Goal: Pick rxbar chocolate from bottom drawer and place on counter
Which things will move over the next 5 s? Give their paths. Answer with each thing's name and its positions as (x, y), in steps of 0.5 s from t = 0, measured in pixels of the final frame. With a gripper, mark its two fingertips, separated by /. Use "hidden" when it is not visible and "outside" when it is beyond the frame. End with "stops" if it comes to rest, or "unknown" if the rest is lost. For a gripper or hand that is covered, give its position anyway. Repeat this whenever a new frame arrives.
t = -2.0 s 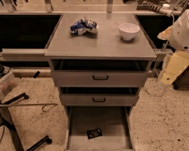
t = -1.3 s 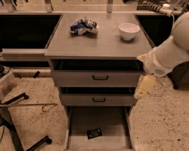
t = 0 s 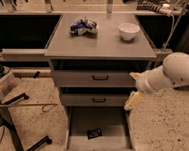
robot gripper: (130, 74)/(126, 109) (127, 84)/(122, 117) (123, 94)/(118, 126) (119, 103)/(114, 134) (113, 110)/(109, 139) (109, 115)/(106, 143) (106, 117)/(103, 144) (105, 119)/(101, 144) (106, 118)/(101, 142) (105, 119)/(100, 143) (103, 120)/(99, 143)

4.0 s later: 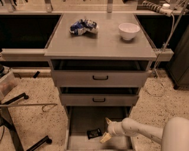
robot gripper: (106, 118)/(101, 142) (105, 119)/(100, 143) (103, 120)/(99, 143) (100, 121)/(96, 144) (98, 122)/(95, 145) (96, 123)/(94, 146) (95, 123)/(92, 145) (94, 122)/(91, 145) (95, 122)/(91, 145) (95, 123)/(91, 145) (95, 122)/(91, 142)

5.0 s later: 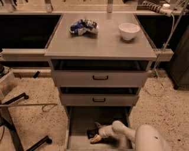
black rxbar chocolate bar: (94, 133) (96, 132) (97, 130) (97, 130) (97, 130) (98, 127) (99, 122) (100, 120) (101, 117) (102, 113) (100, 108)
robot gripper: (95, 122)/(91, 142) (94, 124)/(91, 138) (94, 125)/(92, 133) (93, 125)/(92, 133) (94, 124)/(92, 132) (94, 122)/(93, 129) (95, 117)/(93, 124) (95, 114)/(94, 121) (97, 111)/(96, 119) (98, 106)/(97, 115) (96, 102)/(94, 111)

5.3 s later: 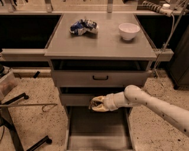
black rxbar chocolate bar: (98, 105) (101, 99) (105, 89) (106, 78) (104, 72) (103, 63) (102, 41) (103, 24) (103, 24) (102, 29) (101, 37)
robot gripper: (93, 99)/(92, 108) (95, 93)/(95, 102) (100, 83)/(99, 93) (99, 71)/(99, 82) (97, 65)/(97, 77) (96, 57)/(96, 68) (93, 34)/(94, 47) (94, 15)/(94, 29) (95, 15)/(94, 27) (94, 21)/(93, 32) (94, 29)/(92, 39)

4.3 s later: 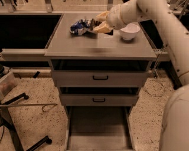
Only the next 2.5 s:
black rxbar chocolate bar: (102, 27) (101, 34) (100, 41) (99, 46) (99, 47) (98, 48)
robot gripper: (94, 19)/(93, 29) (94, 27)/(93, 36) (93, 35)/(92, 43) (93, 40)/(92, 48) (92, 41)/(91, 49) (95, 37)/(91, 51)

